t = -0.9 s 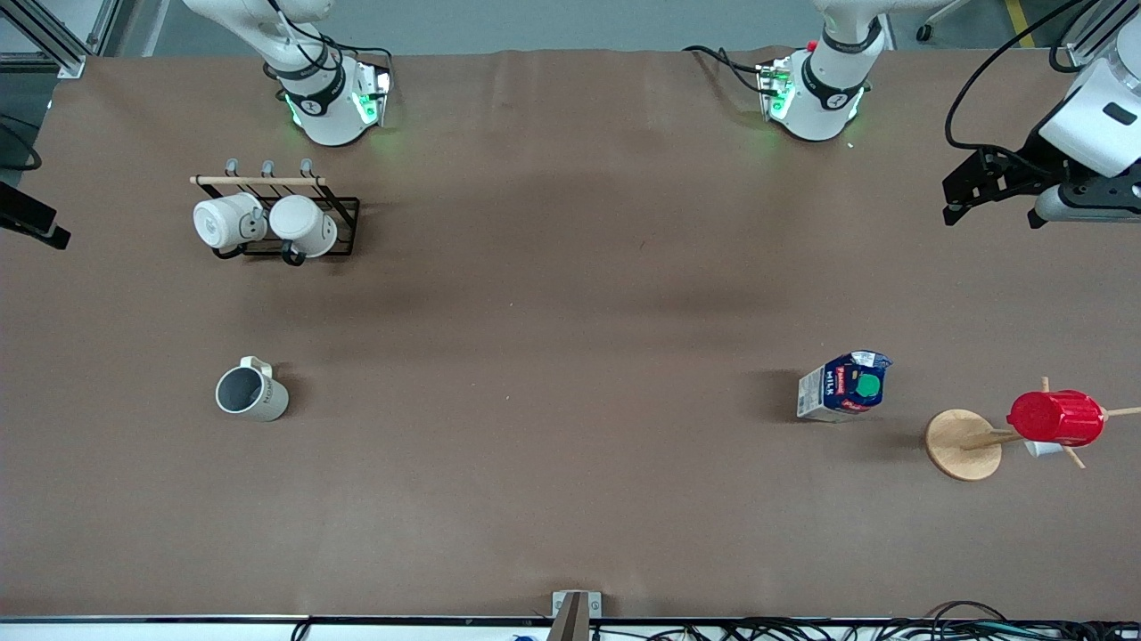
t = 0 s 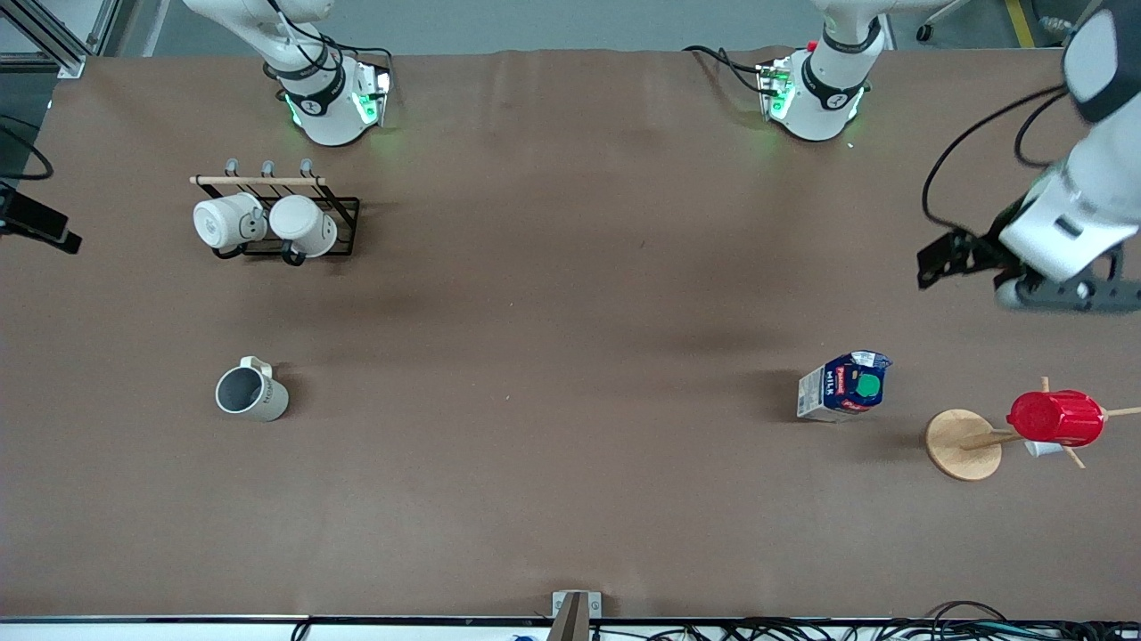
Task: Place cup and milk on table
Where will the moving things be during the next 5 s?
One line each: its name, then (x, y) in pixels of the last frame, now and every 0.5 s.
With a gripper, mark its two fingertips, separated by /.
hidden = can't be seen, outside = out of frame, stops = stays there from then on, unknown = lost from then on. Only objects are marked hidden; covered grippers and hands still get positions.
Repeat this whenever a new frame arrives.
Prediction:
grey mug: (251, 390) (251, 390) (251, 390) (252, 390) (254, 390) (266, 388) (327, 378) (388, 368) (481, 358) (566, 349) (583, 345)
blue and white milk carton: (841, 386) (841, 386) (841, 386) (843, 386) (844, 386) (840, 385) (808, 376) (777, 367) (744, 360) (707, 354) (677, 351)
robot's left gripper: (923, 283)/(994, 286) (875, 355)/(936, 359) (845, 376)/(902, 382) (836, 382)/(879, 386) (844, 384)/(866, 386) (848, 378)/(870, 380) (819, 369)/(842, 370) (777, 356)/(800, 356) (746, 349)/(769, 349) (707, 343)/(730, 342) (672, 340)/(694, 338)
robot's right gripper: (1, 240)/(76, 246) (124, 333)/(184, 336) (189, 375)/(241, 374) (191, 391)/(242, 389) (217, 391)/(247, 389) (228, 393)/(231, 392) (250, 382)/(252, 382) (330, 375)/(333, 375) (466, 347)/(468, 348) (553, 343)/(555, 344) (561, 338)/(564, 339)

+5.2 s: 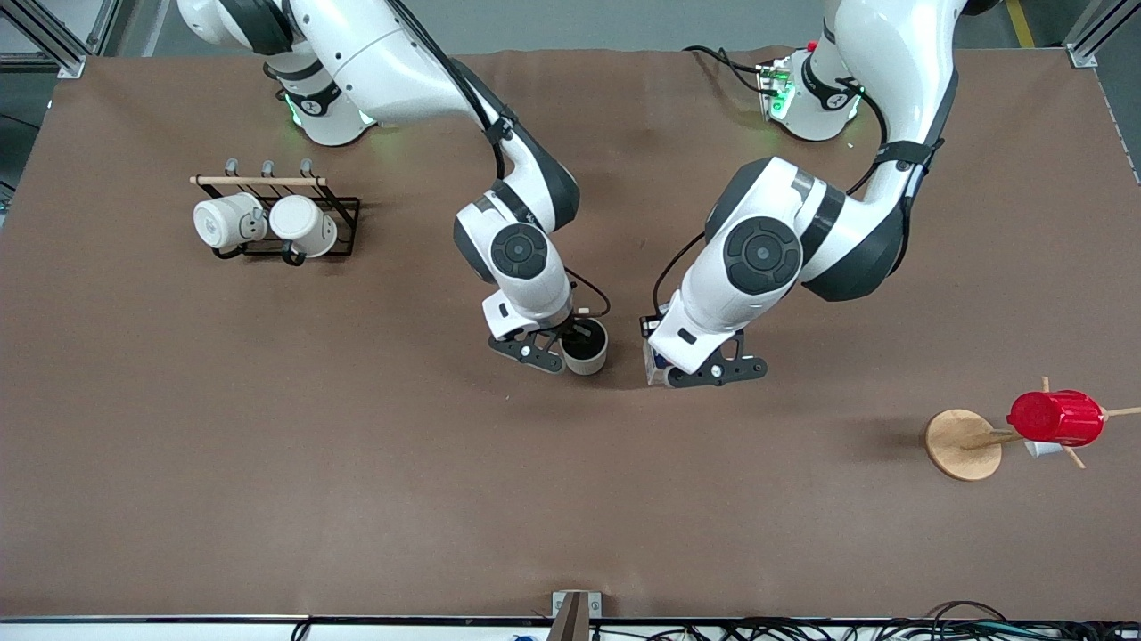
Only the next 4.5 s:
blue and white milk carton: (665, 349) (644, 347) (635, 347) stops
robot's left gripper: (663, 339)/(685, 336) (640, 338)/(661, 336) (624, 336)/(645, 334) (621, 337)/(642, 334) (614, 335)/(641, 333) (606, 345)/(660, 338) (732, 360)/(795, 346) (895, 315)/(972, 305) (966, 262)/(1046, 267) (933, 201)/(1011, 208)
robot's right gripper: (558, 336)/(567, 339) (523, 335)/(565, 352) (337, 335)/(393, 356) (152, 307)/(216, 326) (44, 259)/(114, 270) (43, 247)/(113, 255) stops

